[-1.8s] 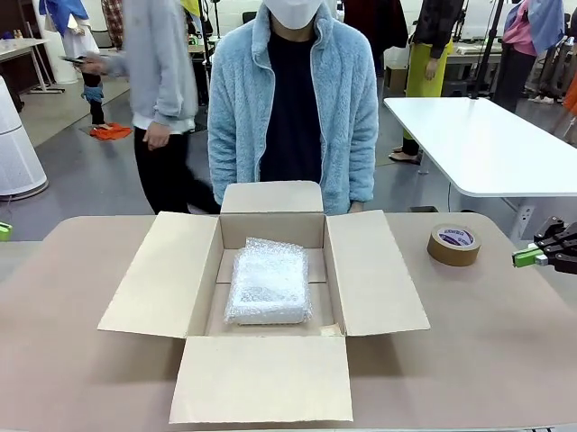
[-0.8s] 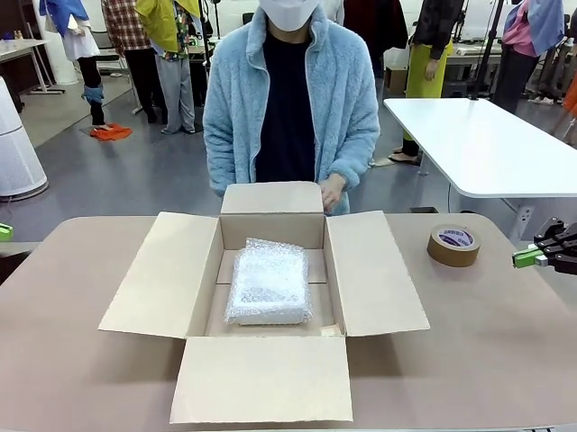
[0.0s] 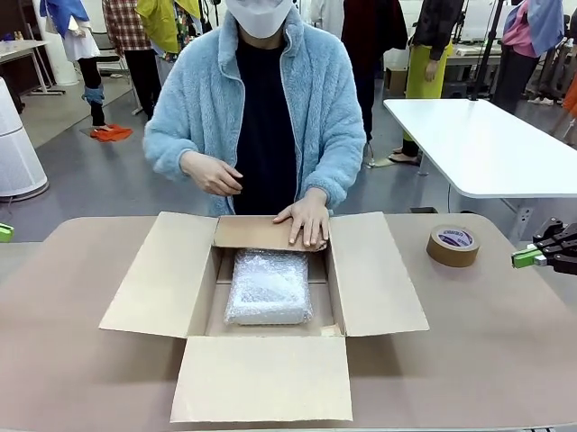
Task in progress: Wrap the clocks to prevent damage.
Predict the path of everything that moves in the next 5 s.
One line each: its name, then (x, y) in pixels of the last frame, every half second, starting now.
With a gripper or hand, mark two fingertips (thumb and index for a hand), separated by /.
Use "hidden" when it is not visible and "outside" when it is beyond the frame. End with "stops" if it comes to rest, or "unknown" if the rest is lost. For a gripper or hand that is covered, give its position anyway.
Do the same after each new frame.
cardboard box: (265, 306) (266, 304) (266, 300) (266, 296) (265, 292) stops
hand on the left: (242, 175)/(242, 188) (217, 262)/(205, 287) (206, 307)/(189, 336) (213, 290)/(203, 312) (222, 258)/(217, 273) (237, 189)/(229, 199) (223, 219)/(220, 229) (214, 220)/(211, 230) outside (220, 220)/(218, 229) (222, 219)/(219, 229)
hand on the right: (274, 220)/(292, 242) (274, 222)/(290, 246) (275, 230)/(294, 255) (279, 246)/(307, 272) (282, 257)/(317, 286) (283, 253)/(317, 286) (285, 256)/(316, 287) stops
robot's left gripper: (10, 237)/(10, 237) (10, 237)/(10, 237) (10, 237)/(10, 237) (10, 237)/(10, 237) (10, 237)/(10, 237) (10, 237)/(10, 237) (31, 239)/(31, 239) (89, 253)/(89, 253) (117, 272)/(117, 272) stops

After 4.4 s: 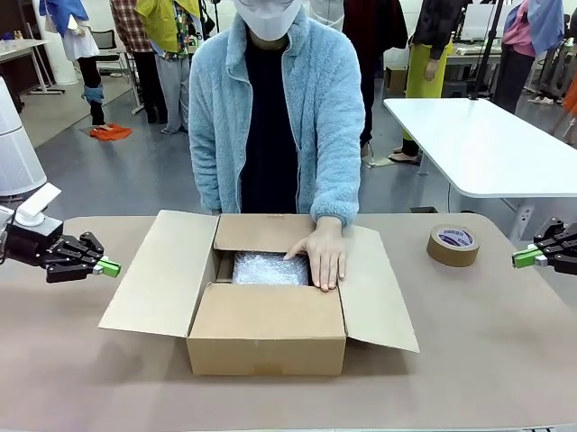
cardboard box: (263, 292) (263, 292) (263, 292) (267, 291) (278, 290) (286, 291) (290, 293) stops
hand on the right: (285, 258)/(316, 285) (285, 258)/(317, 286) (285, 258)/(318, 286) (285, 258)/(318, 287) (285, 258)/(318, 287) (285, 259)/(318, 288) (285, 245)/(310, 270) (288, 209)/(293, 226) (334, 218)/(339, 228) outside outside
robot's left gripper: (118, 273)/(118, 273) (118, 274)/(118, 273) (143, 285)/(143, 285) (165, 275)/(165, 275) (175, 253)/(175, 253) (216, 257)/(216, 257) (233, 260)/(233, 260) stops

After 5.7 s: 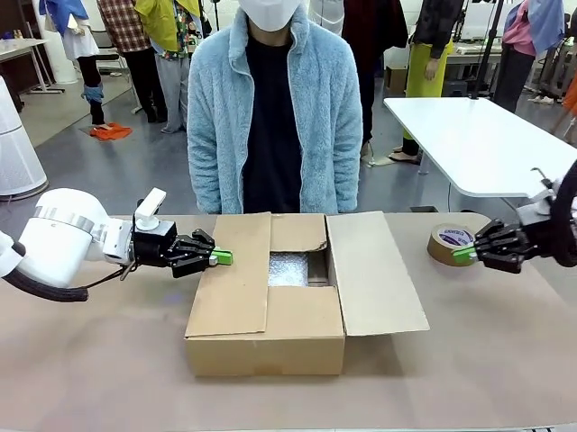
cardboard box: (293, 291) (293, 291) (293, 291) (293, 291) (291, 288) (290, 286) (290, 286) (284, 286) (272, 289) (269, 291) (266, 294)
robot's right gripper: (454, 259)/(454, 259) (427, 279)/(427, 279) (406, 296)/(406, 296) (392, 297)/(392, 297) (386, 282)/(386, 282) (386, 260)/(386, 260) (386, 260)/(386, 260) (367, 269)/(367, 270) (348, 269)/(348, 269) (322, 277)/(322, 278) (311, 278)/(311, 279)

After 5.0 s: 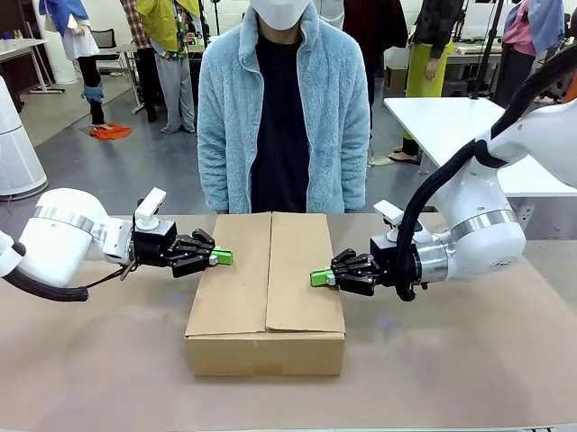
brown tape roll: (453, 245) (453, 245) (438, 227) (398, 181) (303, 150) (288, 160) (273, 170) (267, 175) (272, 206) (265, 213) (264, 230)
hand on the left: (228, 220)/(225, 230) (229, 218)/(226, 228) (240, 213)/(236, 222) (266, 204)/(259, 211) (279, 138)/(288, 168) (273, 143)/(277, 163) (267, 148)/(266, 157) (266, 153)/(265, 163) (265, 193)/(265, 204) (262, 279)/(259, 287) (260, 322)/(259, 330)
hand on the right: outside outside (417, 212)/(434, 219) (395, 173)/(410, 185) (325, 148)/(311, 166) (300, 147)/(295, 166) (276, 147)/(280, 167) (269, 147)/(275, 170) (269, 177)/(283, 197) (263, 188)/(278, 206) (263, 206)/(279, 224)

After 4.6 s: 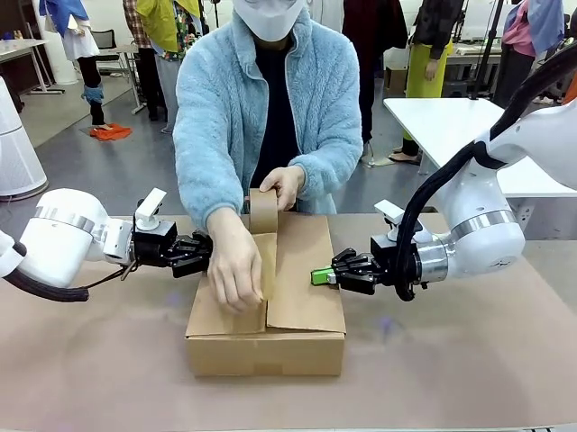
brown tape roll: (263, 212) (264, 234) (263, 233) (262, 227) (262, 229) (265, 208) (266, 198) (267, 195) (270, 205) (270, 216) (270, 216)
hand on the left: (261, 298)/(258, 305) (260, 328)/(260, 337) (259, 356)/(261, 364) (262, 368)/(263, 377) (297, 329)/(273, 353) (295, 329)/(272, 360) (294, 328)/(273, 361) (294, 327)/(273, 360) (294, 326)/(274, 365) (296, 308)/(275, 347) (291, 246)/(281, 271)
hand on the right: (261, 189)/(277, 207) (263, 211)/(279, 228) (263, 210)/(279, 226) (261, 207)/(277, 221) (261, 210)/(277, 224) (266, 186)/(278, 201) (265, 175)/(277, 192) (267, 174)/(278, 191) (272, 191)/(281, 202) (271, 204)/(282, 212) (272, 204)/(282, 212)

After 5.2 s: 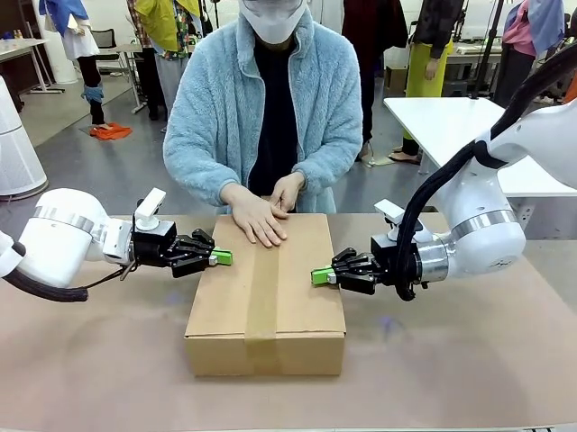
cardboard box: (266, 294) (266, 294) (266, 294) (266, 294) (266, 294) (266, 294) (266, 294) (266, 294) (266, 293) (266, 266) (266, 228)
brown tape roll: (270, 216) (300, 200) (371, 219) (441, 237) (455, 241) stops
hand on the left: (287, 216)/(286, 238) (286, 225)/(279, 235) (260, 220)/(255, 230) (234, 216)/(230, 226) (221, 217)/(218, 227) (217, 220)/(214, 229) (223, 214)/(220, 223) (232, 207)/(228, 220) (214, 218)/(207, 244) (224, 195)/(209, 222) (232, 169)/(214, 195)
hand on the right: (272, 203)/(282, 212) (301, 186)/(309, 199) (354, 191)/(365, 201) (406, 196)/(422, 203) (343, 216)/(348, 226) (340, 215)/(344, 225) (334, 209)/(338, 218) (320, 197)/(328, 215) (321, 209)/(335, 243) (319, 192)/(334, 223) (318, 169)/(331, 197)
robot's left gripper: (232, 259)/(232, 259) (232, 259)/(232, 259) (232, 259)/(232, 259) (232, 259)/(232, 259) (222, 255)/(222, 255) (144, 225)/(144, 225) (111, 206)/(111, 205) (116, 211)/(116, 211) (115, 211)/(116, 211) (113, 212)/(117, 209) (106, 215)/(118, 205)
robot's right gripper: (311, 276)/(311, 277) (311, 276)/(311, 277) (311, 276)/(311, 277) (311, 276)/(311, 277) (318, 267)/(318, 268) (376, 211)/(377, 211) (403, 193)/(403, 193) (402, 193)/(402, 193) (402, 193)/(402, 193) (402, 192)/(402, 193) (409, 186)/(412, 204)

